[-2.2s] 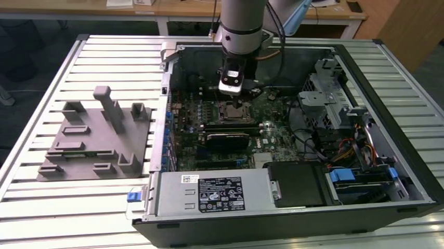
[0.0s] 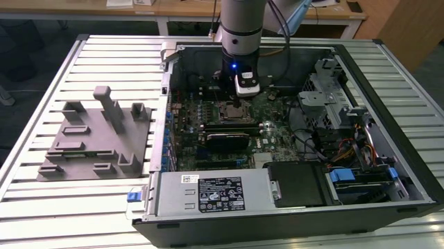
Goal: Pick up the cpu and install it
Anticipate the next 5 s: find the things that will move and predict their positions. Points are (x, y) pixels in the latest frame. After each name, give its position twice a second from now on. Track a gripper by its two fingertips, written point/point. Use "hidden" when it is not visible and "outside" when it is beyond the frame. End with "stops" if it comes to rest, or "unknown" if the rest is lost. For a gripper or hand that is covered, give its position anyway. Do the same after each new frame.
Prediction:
gripper: (237, 106)/(237, 106) (237, 106)/(237, 105) (237, 105)/(237, 105) (237, 107)/(236, 107) (236, 109)/(236, 109) (235, 109)/(235, 109) (235, 109)/(235, 109) (234, 109)/(234, 109) (232, 109)/(232, 109) (230, 110)/(230, 110) (227, 110)/(227, 110)

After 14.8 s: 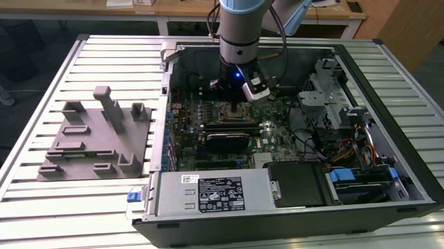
gripper: (234, 110)/(234, 109) (235, 110)/(235, 110) (235, 109)/(235, 109) (235, 109)/(235, 109) (234, 109)/(234, 109) (230, 109)/(230, 109) (227, 109)/(227, 109) (227, 109)/(226, 109) stops

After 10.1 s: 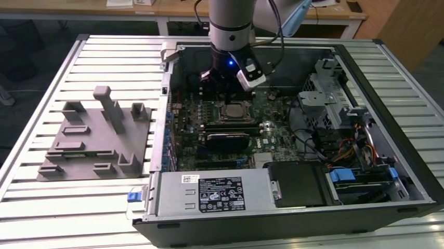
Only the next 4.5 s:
gripper: (228, 102)/(228, 102) (228, 102)/(228, 102) (233, 103)/(233, 103) (238, 103)/(237, 103) (238, 101)/(238, 101) (238, 99)/(238, 99) (239, 98)/(238, 98) (239, 98)/(238, 98) (237, 98)/(237, 98) (234, 98)/(234, 98)

